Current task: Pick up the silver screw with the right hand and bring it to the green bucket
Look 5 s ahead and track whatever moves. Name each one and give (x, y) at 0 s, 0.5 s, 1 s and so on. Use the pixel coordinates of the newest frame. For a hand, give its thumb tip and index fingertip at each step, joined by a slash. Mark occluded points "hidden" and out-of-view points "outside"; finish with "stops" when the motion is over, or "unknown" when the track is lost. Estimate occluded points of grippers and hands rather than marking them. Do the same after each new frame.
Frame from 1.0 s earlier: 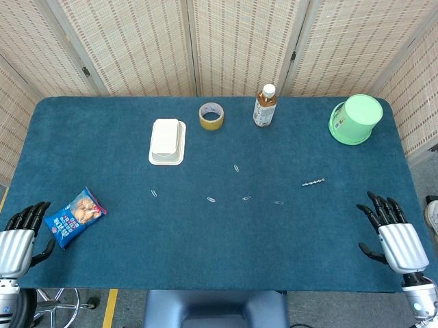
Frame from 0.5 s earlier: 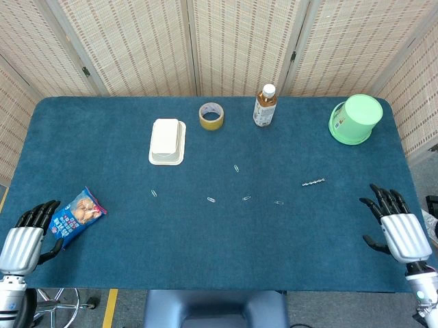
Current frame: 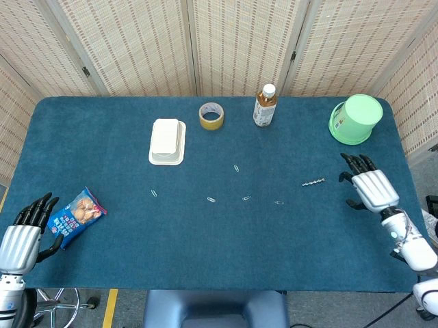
silver screw: (313, 182) (313, 182) (313, 182) (313, 182) (313, 183) (313, 183) (313, 184) (313, 183) (312, 180) (309, 175) (303, 172)
right robot hand: (347, 201)/(340, 180) (320, 193)/(313, 177) (312, 191)/(308, 180) (307, 185)/(305, 181) (308, 186)/(305, 182) (308, 187)/(305, 183) (307, 187)/(305, 183) (307, 187)/(305, 183) (306, 184)/(304, 180) (305, 178)/(304, 173) (301, 175)/(299, 170)

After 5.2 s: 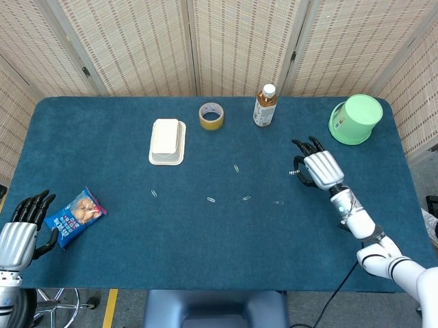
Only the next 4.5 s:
silver screw: (300, 172) (287, 180) (286, 197) (286, 199) (285, 195) (299, 194) (316, 204) (324, 215) (318, 209) (315, 204)
small metal paper clip: (279, 203) (279, 203) (279, 203) (279, 203) (279, 199) (293, 196) (310, 205) (319, 218) stops
left robot hand: (56, 228)/(55, 195) (56, 230)/(55, 196) (56, 231)/(55, 197) (56, 230)/(55, 197) (56, 229)/(54, 196) (57, 229)/(56, 196) (60, 230)/(60, 197) stops
right robot hand: (298, 174)/(296, 169) (287, 183)/(285, 178) (286, 200)/(284, 195) (285, 202)/(283, 197) (285, 198)/(283, 193) (302, 197)/(300, 191) (320, 207)/(318, 201) (328, 218)/(324, 208) (331, 217)/(323, 185) (351, 219)/(347, 180)

